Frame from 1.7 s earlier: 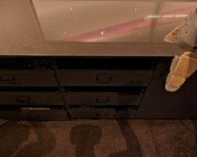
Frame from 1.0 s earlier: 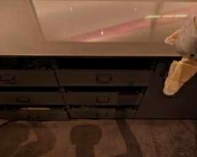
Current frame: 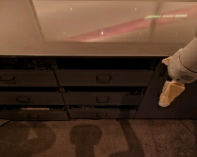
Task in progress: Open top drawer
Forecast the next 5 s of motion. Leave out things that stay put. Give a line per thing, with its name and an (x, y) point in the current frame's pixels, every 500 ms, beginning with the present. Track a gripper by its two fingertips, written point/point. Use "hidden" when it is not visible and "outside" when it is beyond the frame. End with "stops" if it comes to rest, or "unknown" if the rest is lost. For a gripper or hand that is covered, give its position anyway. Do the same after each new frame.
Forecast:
robot gripper: (163, 61)/(163, 105) (152, 62)/(152, 106) (142, 63)/(142, 106) (135, 64)/(136, 105) (137, 62)/(137, 103) (138, 61)/(138, 101) (136, 64)/(136, 103) (136, 69)/(135, 106) (137, 68)/(136, 102) (138, 64)/(135, 96) (139, 61)/(135, 90)

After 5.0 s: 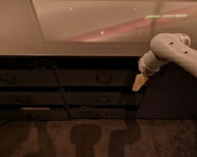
robot gripper: (139, 61)/(135, 90) (139, 66)/(135, 95) (139, 67)/(135, 97) (138, 67)/(134, 98) (135, 67)/(131, 101) (138, 70)/(133, 103) (141, 68)/(134, 100) (142, 65)/(134, 97) (142, 65)/(135, 96) (142, 64)/(134, 93) (139, 64)/(133, 92)

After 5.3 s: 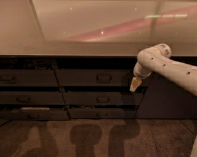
robot gripper: (138, 63)/(132, 91) (132, 65)/(129, 93) (129, 66)/(128, 94) (134, 65)/(131, 93) (141, 63)/(135, 90) (139, 64)/(134, 88) (137, 68)/(133, 82) (136, 68)/(134, 76) (136, 68)/(135, 75) stops

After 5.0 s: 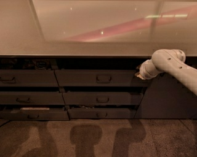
robot gripper: (136, 68)/(135, 75) (137, 72)/(137, 75) (143, 81)/(142, 84) (141, 98)/(141, 100) (138, 100)/(138, 102) (141, 87)/(139, 96) (146, 70)/(139, 100) (146, 71)/(139, 101) (147, 72)/(138, 102) (145, 75)/(138, 103) (144, 75)/(137, 100)

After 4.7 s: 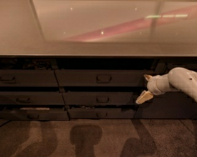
robot gripper: (144, 75)/(137, 103) (143, 74)/(137, 99) (145, 69)/(137, 92) (147, 63)/(138, 87) (146, 65)/(138, 88) (145, 67)/(139, 90) (143, 67)/(137, 92) (142, 67)/(137, 93) (141, 67)/(136, 90) (141, 67)/(135, 85) (141, 67)/(136, 80)

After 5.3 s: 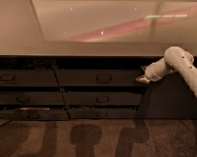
robot gripper: (141, 67)/(136, 80) (141, 67)/(136, 79) (141, 67)/(137, 78) (141, 67)/(137, 78) (140, 67)/(138, 77) (140, 69)/(138, 76) (140, 72)/(141, 75) (144, 80)/(144, 82) (152, 97)/(152, 99) (151, 93)/(151, 98) (151, 81)/(151, 94)

